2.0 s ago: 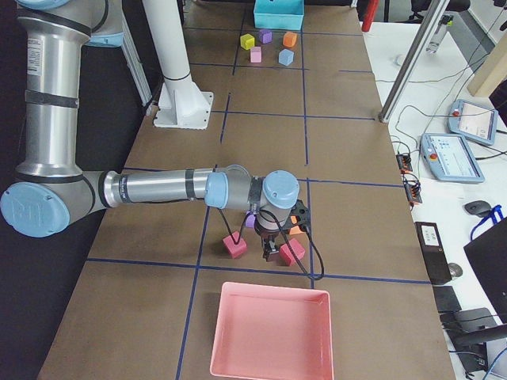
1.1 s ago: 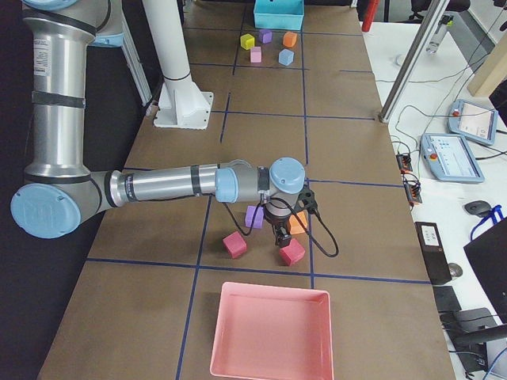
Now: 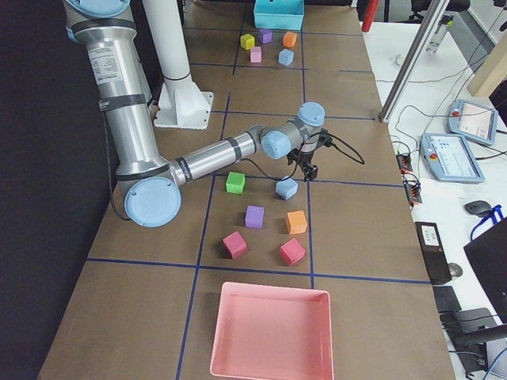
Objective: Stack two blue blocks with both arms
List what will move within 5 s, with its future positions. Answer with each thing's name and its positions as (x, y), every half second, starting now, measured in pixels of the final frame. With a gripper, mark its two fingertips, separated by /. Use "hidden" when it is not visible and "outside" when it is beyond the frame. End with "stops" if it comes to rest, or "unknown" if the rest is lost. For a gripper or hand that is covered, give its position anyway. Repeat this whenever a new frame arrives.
light blue block: (286, 188) (286, 188) (286, 188) (286, 188) (287, 164) (288, 139) (290, 113) (290, 110) stops
robot's left gripper: outside/(272, 4) outside/(271, 4) outside/(271, 4) outside/(271, 4) outside/(272, 4) outside/(272, 4) outside/(272, 4) outside/(272, 4) outside/(272, 4) outside/(273, 4) outside/(282, 2)
robot's right gripper: (290, 167)/(305, 181) (284, 177)/(298, 192) (280, 181)/(294, 195) (281, 183)/(289, 193) (287, 159)/(291, 168) (289, 120)/(289, 128) (289, 106)/(288, 113) (288, 102)/(286, 112) (295, 92)/(294, 104) (304, 110)/(308, 125) (298, 172)/(310, 191)

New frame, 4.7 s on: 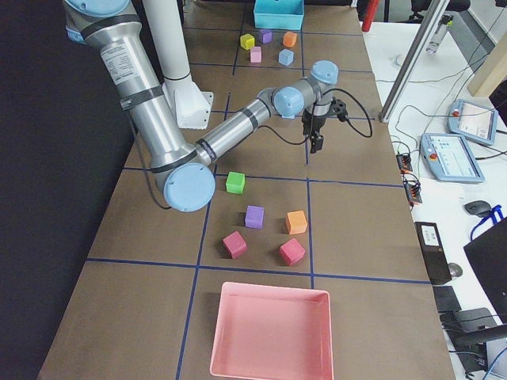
light blue block: (286, 57) (286, 57) (286, 57) (286, 57) (286, 57) (286, 57) (289, 58) (292, 60) (296, 69) (300, 85) (296, 90)
robot's left gripper: outside/(277, 3) outside/(286, 2) (292, 4)/(287, 9) (290, 32)/(282, 37) (287, 51)/(280, 57) (287, 55)/(280, 62) (287, 59)/(281, 65) (288, 62)/(284, 65) (296, 67)/(293, 71) (298, 86)/(297, 91) (292, 96)/(291, 102)
robot's right gripper: (306, 136)/(313, 153) (282, 204)/(296, 226) (254, 240)/(263, 268) stops

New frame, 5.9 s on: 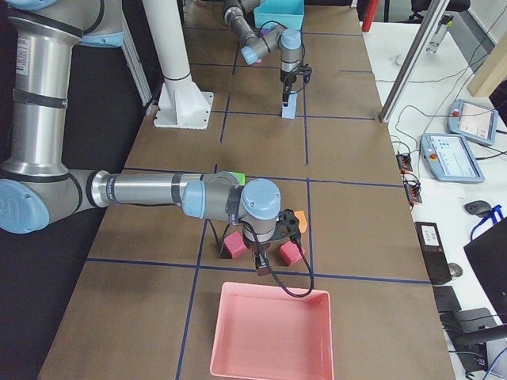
robot's left gripper: (288, 100)/(286, 107) (289, 95)/(287, 105) (295, 73)/(293, 82) (301, 38)/(294, 45) (299, 3)/(293, 8) outside/(283, 0) outside/(278, 1) stops

